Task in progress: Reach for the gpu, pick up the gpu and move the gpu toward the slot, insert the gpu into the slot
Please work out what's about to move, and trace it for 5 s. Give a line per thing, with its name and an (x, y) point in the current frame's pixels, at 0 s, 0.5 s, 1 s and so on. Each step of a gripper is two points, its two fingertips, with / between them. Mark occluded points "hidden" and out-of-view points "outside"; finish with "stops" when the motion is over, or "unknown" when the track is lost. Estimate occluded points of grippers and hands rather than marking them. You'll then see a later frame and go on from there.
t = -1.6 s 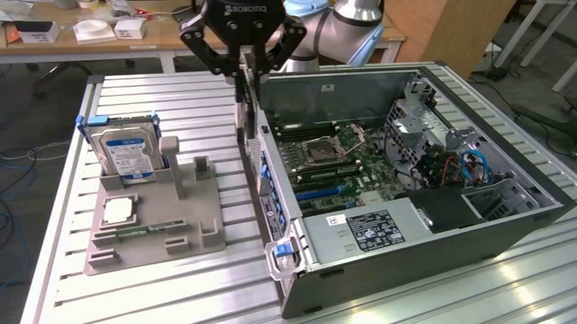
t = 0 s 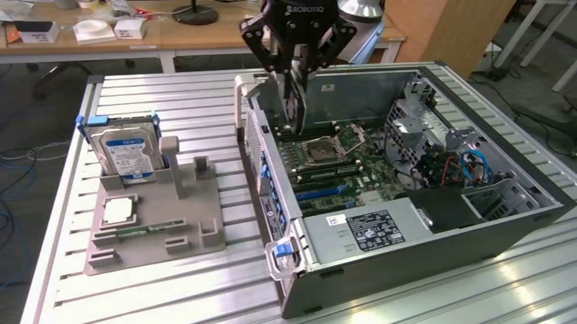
graphics card: (294, 95) (307, 94) (319, 93) (332, 93) (345, 92) (356, 92) (367, 92) (377, 92) (382, 91) stops
gripper: (299, 95)/(287, 96) (312, 94)/(300, 95) (326, 93)/(315, 94) (340, 91)/(329, 92) (351, 91)/(340, 91) (363, 90)/(352, 91) (372, 92)/(362, 93) (384, 91)/(374, 91) (394, 90)/(384, 91) stops

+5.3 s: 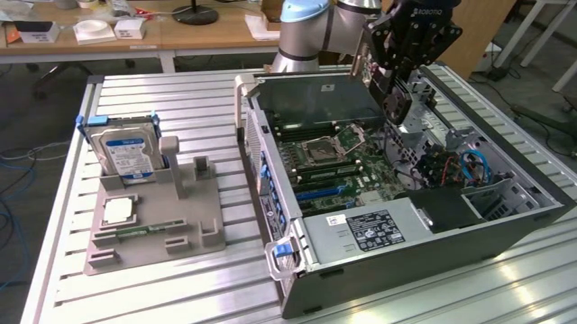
graphics card: (386, 89) (385, 89) (385, 89) (384, 89) (382, 89) (381, 88) (379, 88) (377, 88) (375, 88) stops

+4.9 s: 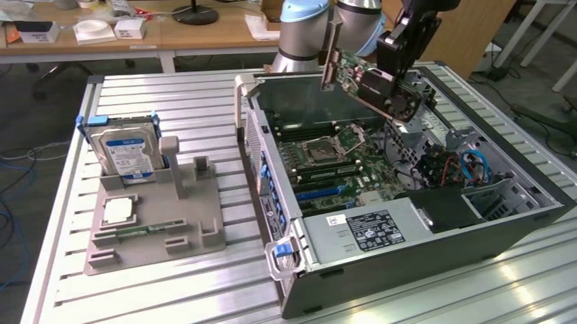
graphics card: (372, 88) (371, 88) (370, 88) (368, 88) (367, 89) (366, 89) (364, 90) (363, 91) stops

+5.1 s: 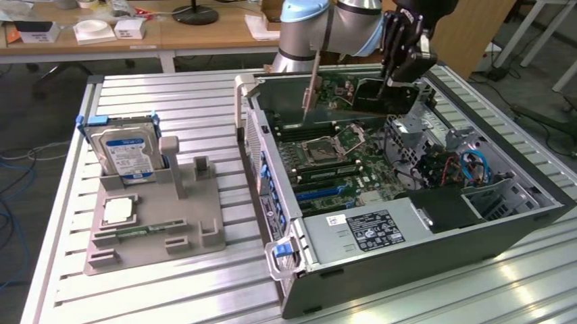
graphics card: (361, 95) (360, 97) (360, 98) (360, 99) (361, 99) (361, 99) (361, 99) (361, 100) (362, 102) (361, 107) (359, 112)
gripper: (382, 91)/(385, 98) (381, 92)/(384, 99) (380, 93)/(384, 99) (379, 93)/(384, 100) (379, 93)/(384, 100) (379, 93)/(384, 100) (379, 93)/(384, 100) (380, 93)/(385, 99) (381, 95)/(386, 101) (379, 100)/(384, 106) (378, 105)/(383, 112)

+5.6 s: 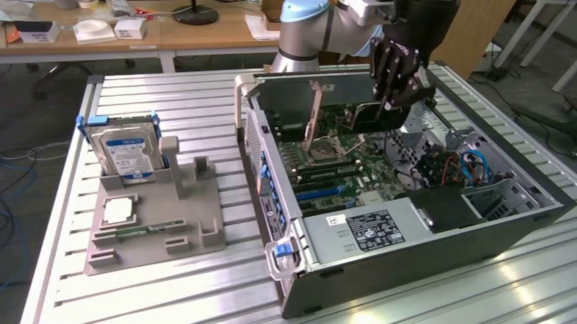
graphics card: (357, 119) (356, 120) (354, 122) (353, 126) (352, 130) (351, 134) (350, 138) (350, 143) (346, 148) (341, 153) (336, 158)
gripper: (377, 112)/(381, 118) (376, 112)/(381, 119) (373, 115)/(378, 122) (372, 118)/(377, 124) (371, 122)/(375, 129) (369, 126)/(373, 133) (367, 130)/(372, 137) (368, 135)/(372, 142) (365, 140)/(369, 147) (358, 145)/(362, 152) (353, 149)/(357, 156)

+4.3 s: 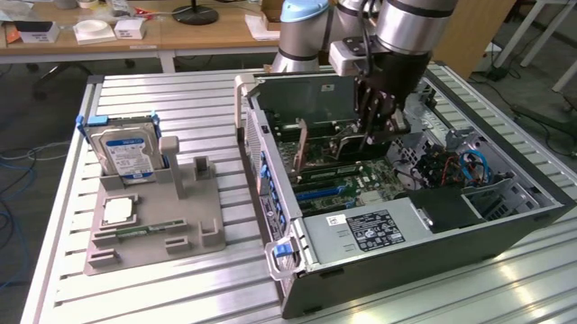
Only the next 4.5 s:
graphics card: (343, 151) (338, 156) (335, 160) (333, 162) (331, 165) (330, 168) (328, 171) (326, 174) (325, 177) (323, 180)
gripper: (361, 143)/(365, 150) (354, 148)/(358, 155) (352, 151)/(356, 159) (351, 155)/(355, 162) (349, 157)/(352, 164) (347, 161)/(351, 168) (343, 165)/(347, 172) (343, 168)/(346, 175) (339, 171)/(342, 178) (336, 173)/(340, 181)

